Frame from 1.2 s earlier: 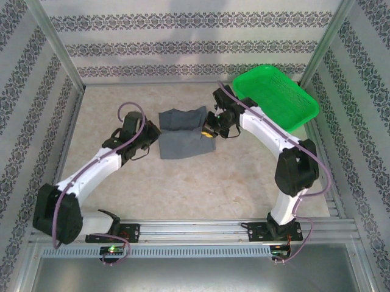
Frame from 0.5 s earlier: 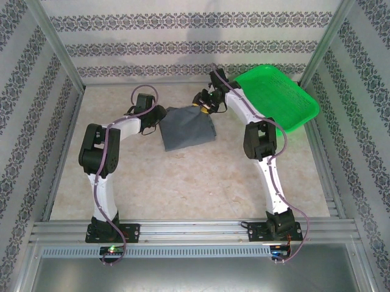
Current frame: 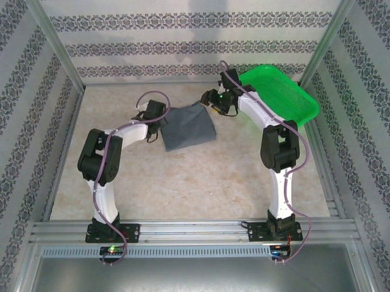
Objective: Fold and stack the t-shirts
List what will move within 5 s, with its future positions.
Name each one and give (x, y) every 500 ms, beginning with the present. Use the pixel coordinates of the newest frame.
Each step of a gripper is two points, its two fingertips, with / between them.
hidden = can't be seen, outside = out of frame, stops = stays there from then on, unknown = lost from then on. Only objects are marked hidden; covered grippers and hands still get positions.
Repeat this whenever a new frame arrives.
dark gray t-shirt: (186, 126) (186, 126) (186, 126) (186, 126) (186, 126) (186, 126) (186, 125) (182, 120) (152, 112) (115, 101) (108, 99)
robot's left gripper: (151, 125)/(160, 120) (151, 127)/(161, 123) (153, 133)/(163, 129) (160, 155)/(170, 148) (151, 153)/(158, 144) (157, 152)/(163, 143) (180, 149)/(184, 137) (188, 141)/(188, 134) (148, 128)/(147, 127) (98, 116)/(98, 116) (97, 107)/(99, 95)
robot's right gripper: (203, 103)/(212, 109) (199, 112)/(209, 117) (204, 118)/(215, 122) (209, 135)/(219, 139) (213, 133)/(223, 137) (211, 123)/(220, 127) (217, 124)/(226, 129) (222, 128)/(232, 133) (225, 126)/(235, 131) (226, 130)/(236, 135) (223, 122)/(233, 127)

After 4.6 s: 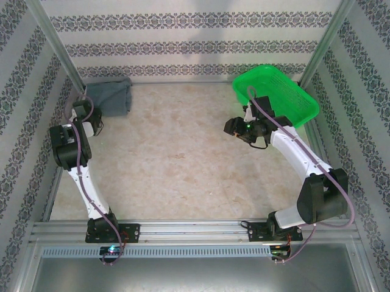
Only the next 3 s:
robot's left gripper: (97, 112)/(97, 111) (98, 101)/(100, 92) (109, 117)/(118, 101) (99, 157)/(121, 148) (106, 150)/(128, 147) (110, 137)/(131, 135) (110, 141)/(131, 139)
robot's right gripper: (226, 130)/(235, 135) (223, 121)/(233, 125) (239, 118)/(255, 128) (267, 145)/(288, 154) (257, 141)/(278, 144) (255, 135)/(276, 137) (255, 132)/(276, 134)

